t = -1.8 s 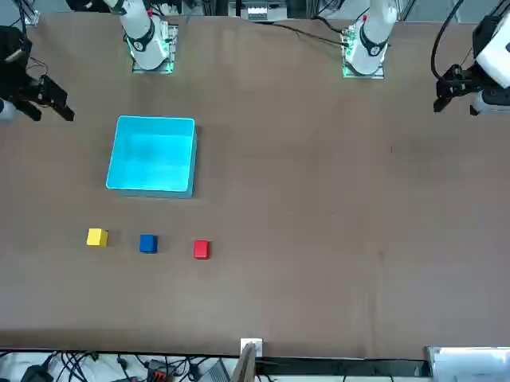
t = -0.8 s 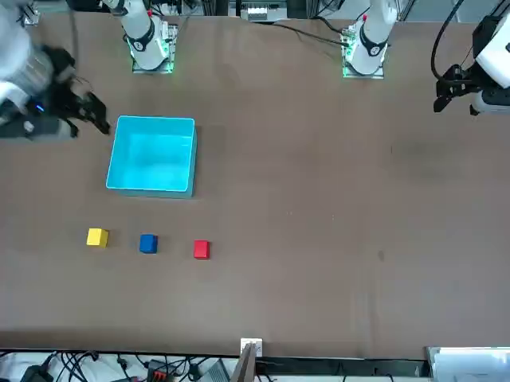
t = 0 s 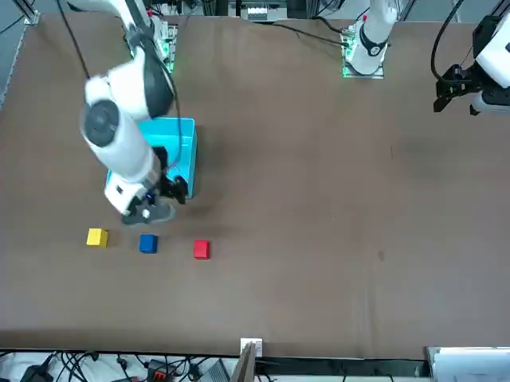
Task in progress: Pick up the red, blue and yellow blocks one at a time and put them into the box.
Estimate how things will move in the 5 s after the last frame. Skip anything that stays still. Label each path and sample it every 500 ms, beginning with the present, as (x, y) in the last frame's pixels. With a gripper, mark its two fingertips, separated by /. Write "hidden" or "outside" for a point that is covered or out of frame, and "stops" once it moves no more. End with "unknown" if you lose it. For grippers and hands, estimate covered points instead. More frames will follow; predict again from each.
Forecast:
red block: (202, 249) (202, 249) (202, 249) (202, 249) (202, 249) (202, 249) (202, 249) (202, 250) (199, 251) (187, 240) (175, 214)
left gripper: (183, 202)/(160, 203) (195, 226)/(175, 228) (206, 247)/(187, 249) (210, 251)/(190, 253) (212, 251)/(192, 253) (212, 251)/(193, 253) (211, 252)/(193, 253) (210, 252)/(194, 253) (208, 254)/(191, 255) (196, 242)/(179, 242) (184, 216)/(167, 216)

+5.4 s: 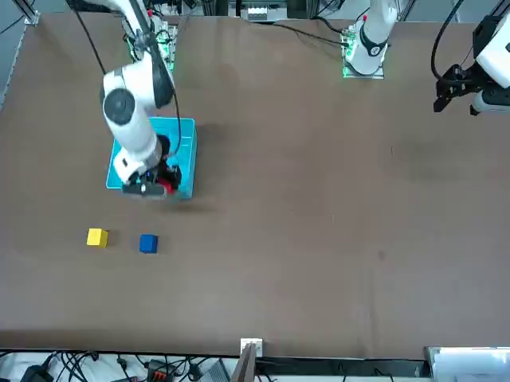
red block: (166, 185) (170, 162) (175, 159) (179, 161) stops
left gripper: (175, 186)/(158, 186) (178, 163)/(162, 164) (183, 159)/(167, 160) (187, 158)/(168, 159) (186, 154)/(166, 156) (176, 175)/(157, 177) (164, 204)/(147, 207) (152, 233)/(137, 236) (159, 245)/(139, 246) stops

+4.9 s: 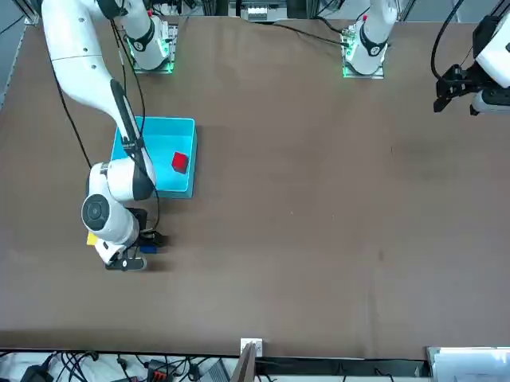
blue block: (148, 244) (148, 244) (147, 245) (146, 227) (144, 190) (144, 165) (145, 152) stops
left gripper: (161, 244)/(141, 247) (159, 244)/(140, 247) (157, 244)/(140, 247) (155, 226)/(139, 228) (154, 189)/(137, 191) (154, 164)/(137, 166) (155, 152)/(138, 154) (153, 151)/(137, 154) (153, 151)/(136, 154) (151, 151)/(133, 154) (136, 167)/(118, 168)

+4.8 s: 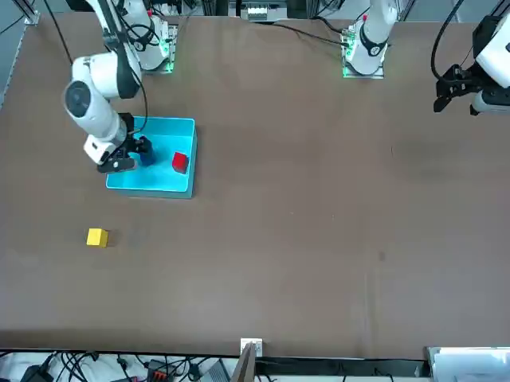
yellow block: (97, 237) (97, 237) (97, 237) (97, 237) (97, 237) (97, 237) (97, 237) (97, 238) (92, 240) (108, 218) (125, 196)
left gripper: (149, 151)/(131, 154) (124, 182)/(104, 182) (107, 220)/(88, 220) (100, 232)/(85, 231) (99, 240)/(86, 236) (103, 242)/(90, 236) (106, 243)/(94, 236) (106, 242)/(93, 236) (100, 245)/(88, 240) (117, 222)/(104, 217) (134, 200)/(120, 195)

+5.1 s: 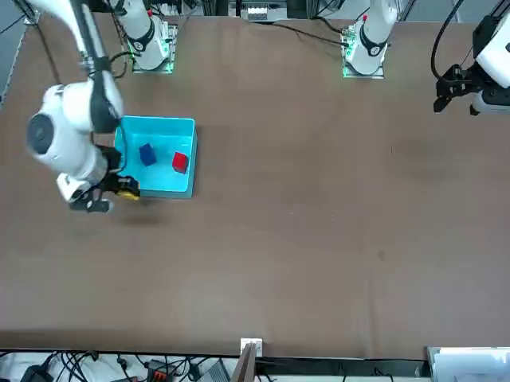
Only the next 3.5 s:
yellow block: (129, 190) (138, 178) (146, 170) (150, 176) (151, 180) stops
left gripper: (138, 194)/(124, 189) (147, 181)/(133, 177) (154, 172)/(139, 168) (155, 170)/(139, 167) (144, 175)/(128, 172) (113, 162)/(85, 162) (91, 153)/(60, 154) (69, 145)/(36, 145)

